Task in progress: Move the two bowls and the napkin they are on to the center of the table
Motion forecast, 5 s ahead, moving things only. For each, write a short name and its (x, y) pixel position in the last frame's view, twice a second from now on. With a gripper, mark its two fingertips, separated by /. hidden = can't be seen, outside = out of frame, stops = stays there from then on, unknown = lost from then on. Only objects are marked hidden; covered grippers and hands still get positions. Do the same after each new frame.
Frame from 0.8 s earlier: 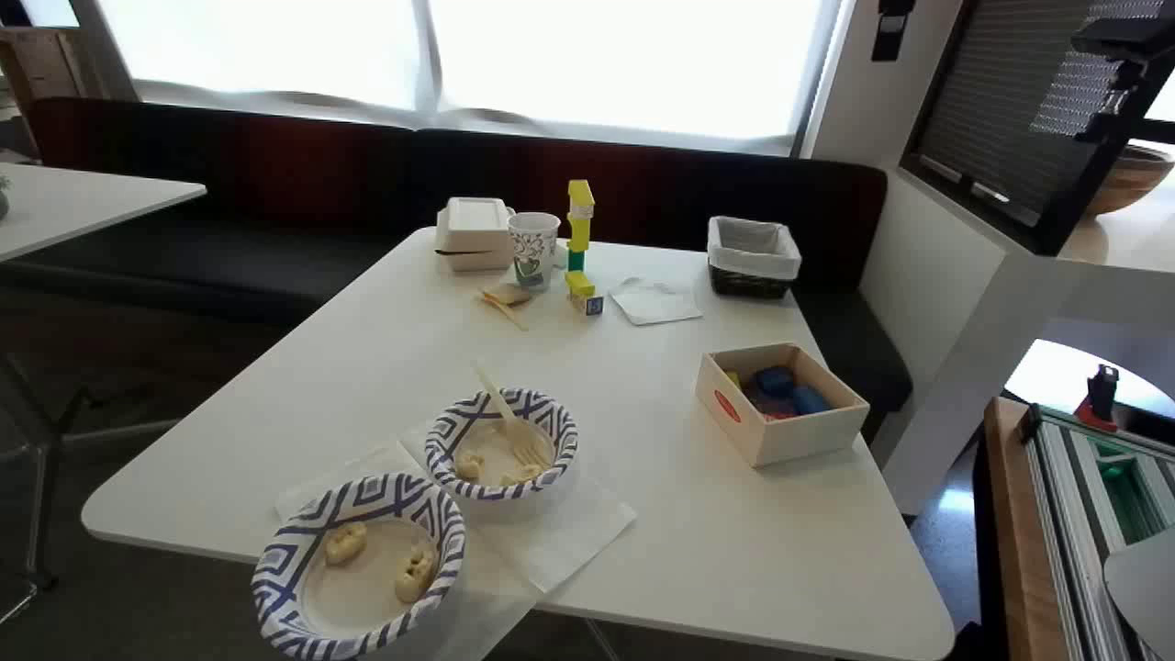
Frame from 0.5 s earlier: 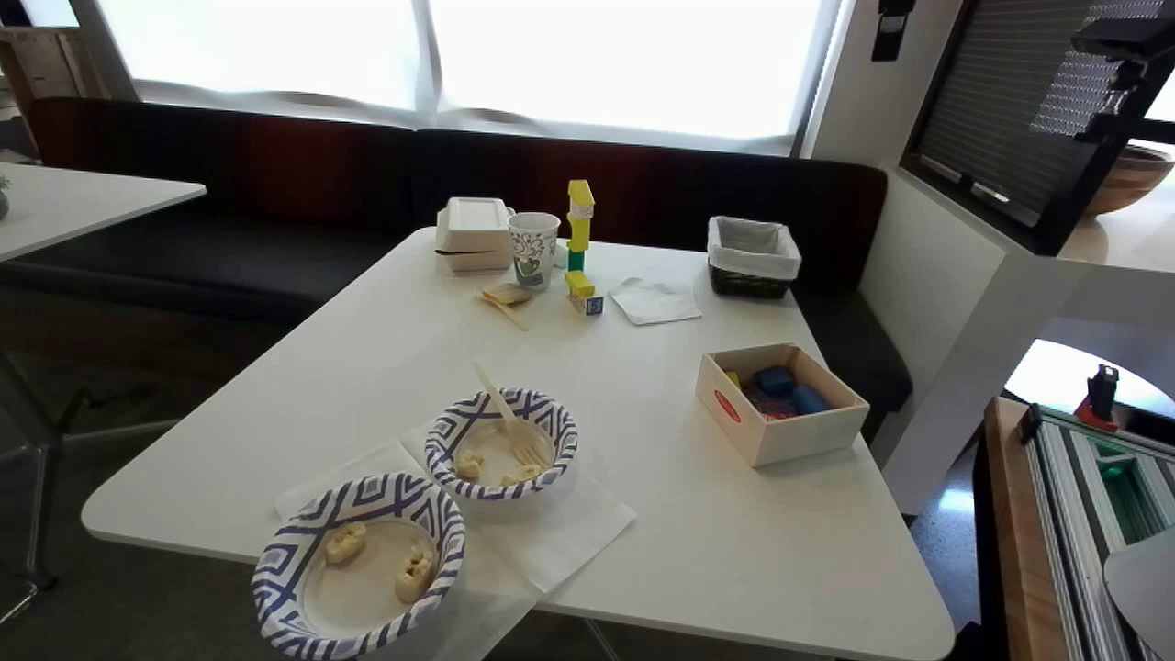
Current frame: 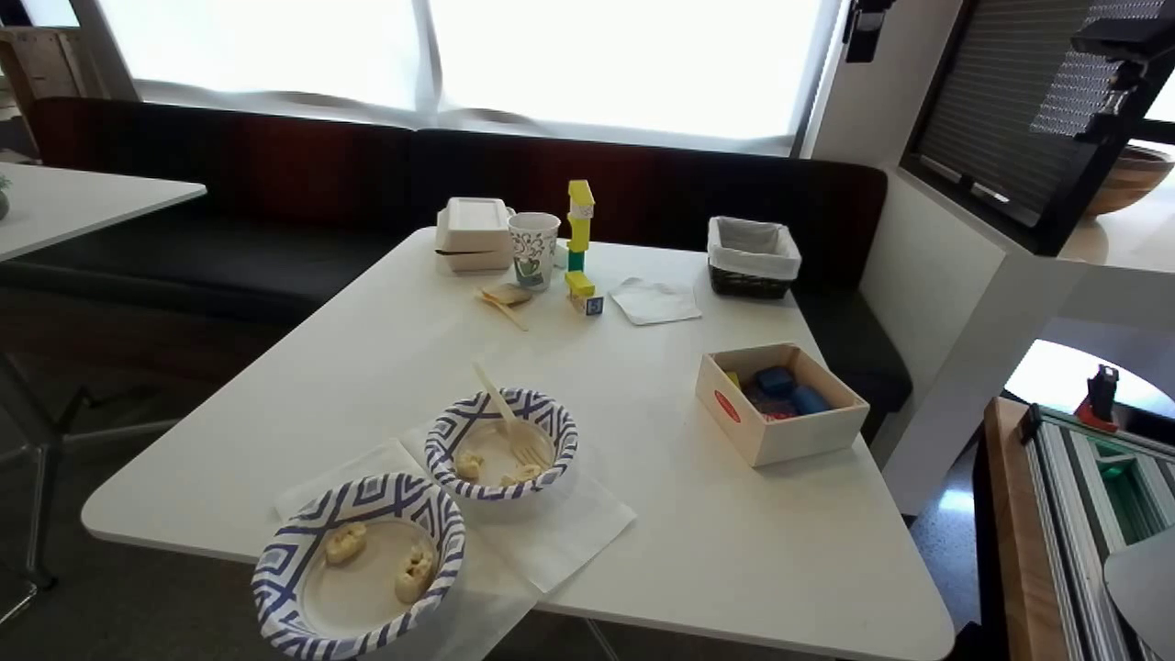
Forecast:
gripper: (853, 42)/(858, 61) (718, 72)/(745, 87) (594, 171)/(644, 191) (532, 264)/(583, 306) (534, 252)/(583, 292) (474, 303)/(514, 359) (417, 384)/(437, 454) (411, 414)/(416, 484) (405, 414)/(408, 484) (406, 430)/(409, 501) (395, 449)/(391, 513)

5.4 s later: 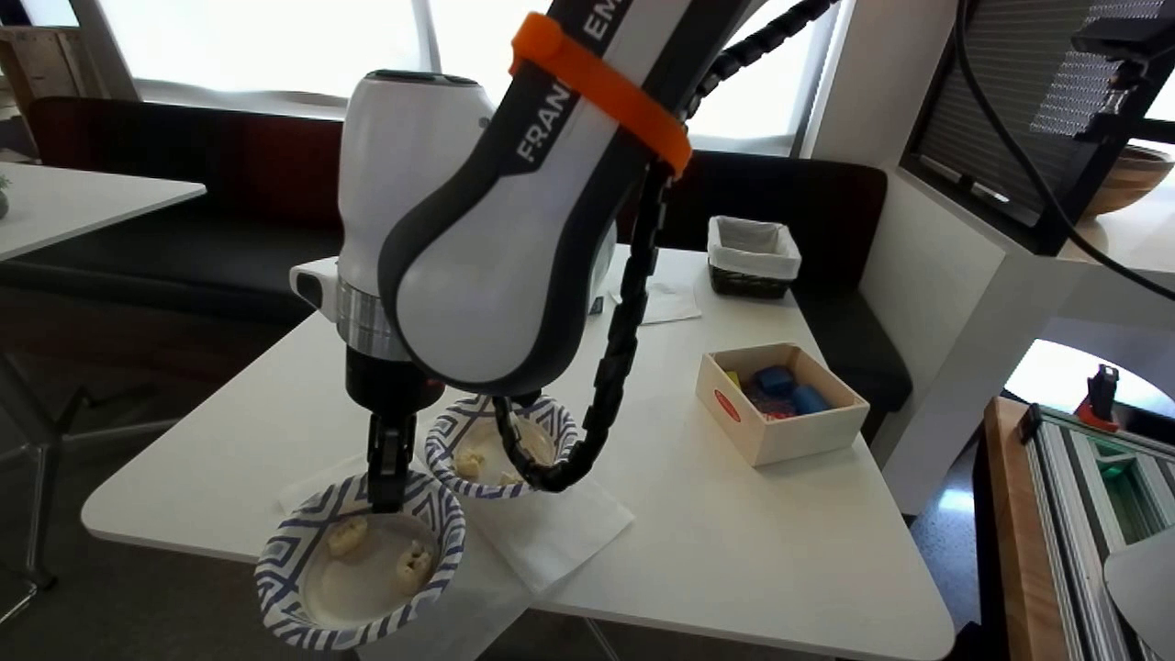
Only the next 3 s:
blue patterned paper bowl with banana pieces: (360, 560) (367, 531) (408, 471) (452, 409) (470, 387) stops
blue patterned paper bowl with fork: (501, 448) (503, 436) (534, 403) (566, 369) (586, 356) stops
large white paper napkin: (457, 536) (454, 521) (486, 476) (522, 430) (540, 411) stops
cream plastic fork: (512, 420) (516, 407) (546, 377) (577, 346) (597, 334) stops
gripper: (390, 474)/(388, 508) (386, 480)/(385, 491) (417, 443)/(416, 447) (469, 385)/(468, 387) (501, 357)/(490, 374) (503, 303)/(472, 339) (558, 246)/(525, 284)

